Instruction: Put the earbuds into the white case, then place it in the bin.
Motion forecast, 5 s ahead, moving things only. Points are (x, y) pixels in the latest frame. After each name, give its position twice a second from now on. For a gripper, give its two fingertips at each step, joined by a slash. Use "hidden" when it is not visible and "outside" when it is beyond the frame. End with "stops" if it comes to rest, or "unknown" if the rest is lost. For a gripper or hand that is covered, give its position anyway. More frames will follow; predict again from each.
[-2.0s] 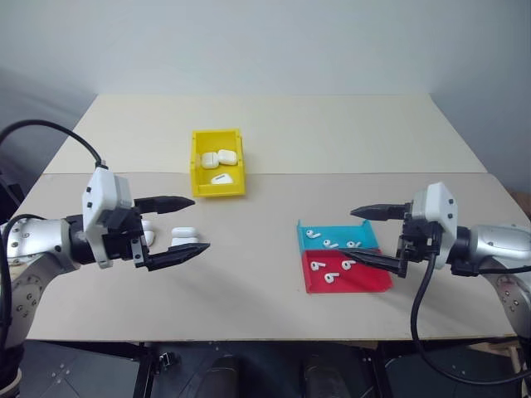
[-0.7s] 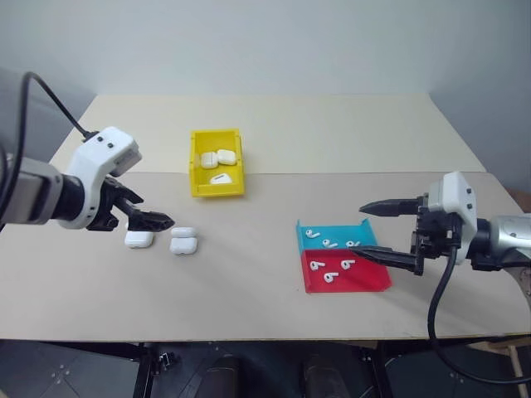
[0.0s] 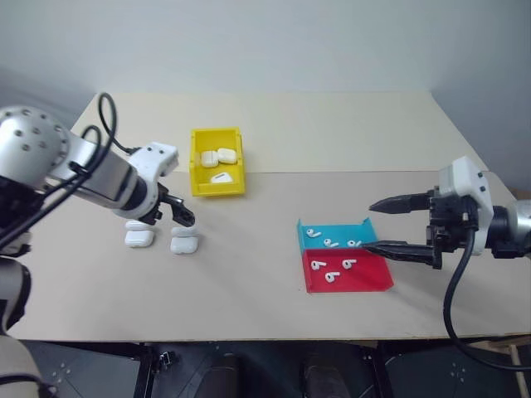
white earbud charging case: (184, 240) (184, 240) (187, 239) (187, 239) (187, 239) (187, 239) (188, 239) (189, 238) (190, 238) (197, 173) (219, 148)
left gripper: (183, 201)/(193, 223) (168, 218)/(205, 221) (158, 204)/(195, 207) (157, 212)/(195, 211) (168, 235)/(207, 231) (169, 240)/(206, 237) (171, 240)/(208, 238) (173, 240)/(207, 238) (175, 240)/(205, 237) (182, 174)/(216, 175) (213, 143)/(244, 152)
right gripper: (369, 208)/(360, 245) (377, 206)/(370, 244) (375, 207)/(369, 244) (375, 209)/(370, 246) (374, 208)/(369, 246) (373, 208)/(369, 246) (374, 206)/(369, 244) (375, 207)/(370, 245) (376, 209)/(370, 247) (371, 202)/(362, 238) (361, 191)/(349, 227)

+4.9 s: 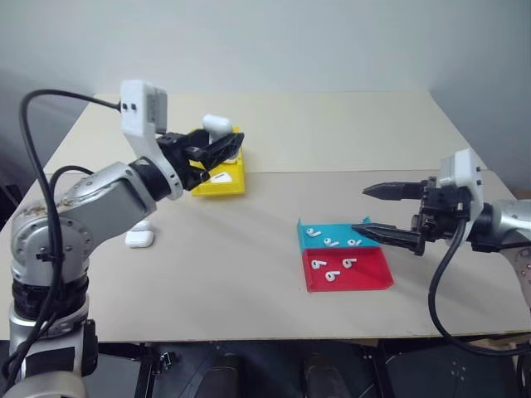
white earbud charging case: (217, 134) (231, 201) (232, 222) (209, 251) (196, 264) (191, 269) stops
left gripper: (204, 133)/(244, 134) (248, 186)/(243, 222) (250, 206)/(244, 243) (210, 240)/(222, 267) (191, 256)/(205, 279) (177, 255)/(191, 284) (171, 254)/(182, 290) (178, 257)/(189, 292) (181, 257)/(192, 289) (182, 260)/(194, 287) (183, 260)/(193, 285)
right gripper: (363, 192)/(351, 227) (356, 188)/(344, 226) (349, 193)/(339, 234) (349, 205)/(338, 245) (349, 213)/(338, 252) (349, 216)/(337, 255) (349, 217)/(337, 256) (351, 217)/(339, 257) (352, 220)/(339, 260) stops

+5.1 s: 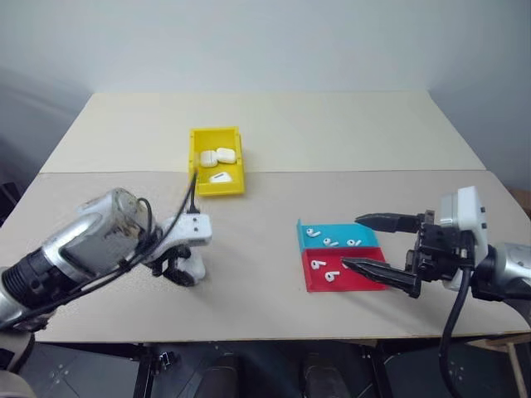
white earbud charging case: (190, 267) (231, 189) (233, 214) (233, 231) (246, 256) (262, 261) (262, 262) (262, 263) (261, 264) (262, 261) (261, 259)
left gripper: (183, 260)/(193, 284) (237, 176)/(242, 207) (246, 199)/(243, 237) (251, 214)/(242, 258) (265, 239)/(252, 284) (280, 244)/(268, 290) (280, 244)/(268, 291) (279, 245)/(267, 292) (279, 245)/(266, 293) (279, 243)/(268, 290) (277, 240)/(267, 288)
right gripper: (354, 220)/(341, 260) (366, 199)/(351, 239) (363, 211)/(351, 249) (358, 223)/(348, 260) (352, 248)/(353, 263) (349, 254)/(350, 268) (349, 257)/(349, 268) (349, 261)/(349, 270) (351, 264)/(349, 271) (349, 255)/(351, 274) (348, 255)/(349, 274)

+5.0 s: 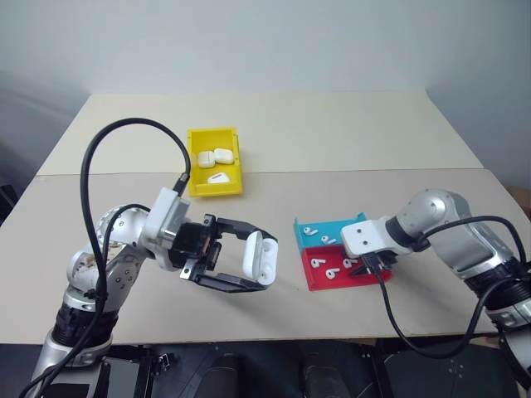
white earbud charging case: (261, 259) (260, 260) (256, 260) (263, 231) (280, 197) (293, 197) (292, 197) (290, 197) (287, 195) (265, 211) (258, 213)
white earbud: (349, 263) (350, 261) (352, 262) (346, 216) (331, 153) (292, 169) (299, 175) (296, 186) (294, 184) (272, 200) (264, 202)
left gripper: (277, 240)/(267, 288) (276, 241)/(266, 289) (273, 243)/(262, 289) (278, 214)/(270, 258) (294, 181)/(288, 221) (304, 181)/(300, 221) (303, 182)/(298, 221) (302, 182)/(297, 221) (298, 179)/(295, 217) (277, 194)/(275, 235) (270, 197)/(269, 238)
right gripper: (348, 255)/(349, 274) (350, 254)/(353, 273) (352, 259)/(351, 267) (345, 210)/(341, 223) (331, 147)/(321, 161) (292, 162)/(283, 176) (300, 167)/(291, 181) (299, 168)/(288, 187) (322, 154)/(311, 179) (334, 182)/(334, 198) (332, 210)/(341, 221)

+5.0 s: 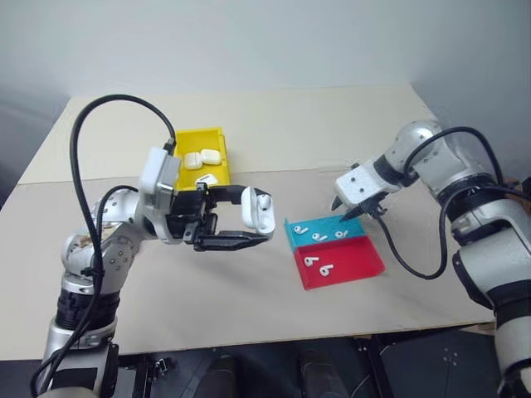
white earbud charging case: (258, 213) (258, 216) (257, 216) (255, 212) (255, 211) (256, 203) (260, 184) (270, 179) (275, 177) (282, 190) (287, 192)
white earbud: (264, 202) (264, 206) (262, 205) (261, 200) (261, 199) (262, 192) (266, 173) (276, 168) (280, 167) (289, 177) (294, 180)
white earbud: (341, 235) (341, 235) (339, 235) (338, 235) (336, 234) (327, 211) (339, 132) (300, 147) (279, 172) (289, 192) (295, 197)
left gripper: (270, 197)/(269, 238) (270, 200)/(269, 242) (268, 200)/(269, 241) (266, 195)/(267, 236) (265, 194)/(266, 234) (266, 186)/(268, 227) (270, 168)/(271, 207) (282, 163)/(280, 201) (285, 162)/(284, 200) (294, 174)/(292, 214) (299, 176)/(297, 216)
right gripper: (332, 210)/(341, 221) (337, 226)/(345, 236) (335, 230)/(344, 238) (334, 230)/(341, 238) (332, 230)/(339, 238) (324, 206)/(327, 215) (342, 123)/(336, 133) (301, 136)/(293, 149) (280, 163)/(271, 177) (289, 183)/(282, 198) (306, 182)/(299, 205)

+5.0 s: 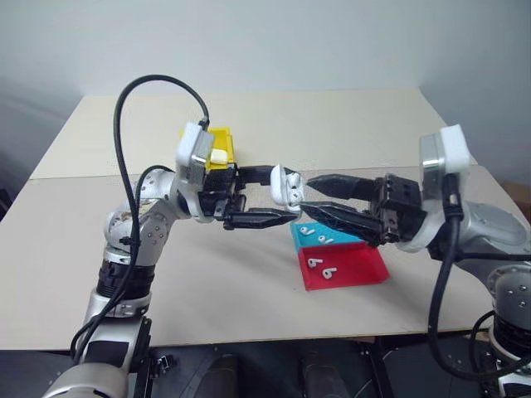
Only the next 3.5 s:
white earbud charging case: (287, 192) (285, 190) (284, 193) (285, 195) (283, 192) (242, 158) (210, 124) (218, 161)
red and blue tray: (339, 252) (339, 252) (339, 252) (339, 252) (338, 252) (344, 254) (350, 255) (344, 254)
left gripper: (299, 176)/(297, 216) (296, 173)/(295, 215) (293, 177)/(292, 216) (293, 180)/(293, 218) (286, 176)/(288, 211) (235, 144)/(256, 171) (195, 125)/(220, 128) (187, 125)/(223, 128)
right gripper: (306, 182)/(299, 205) (328, 178)/(319, 221) (304, 148)/(304, 153) (244, 172)/(246, 177) (291, 180)/(294, 184) (340, 181)/(339, 184) (330, 173)/(330, 177) (336, 169)/(336, 172)

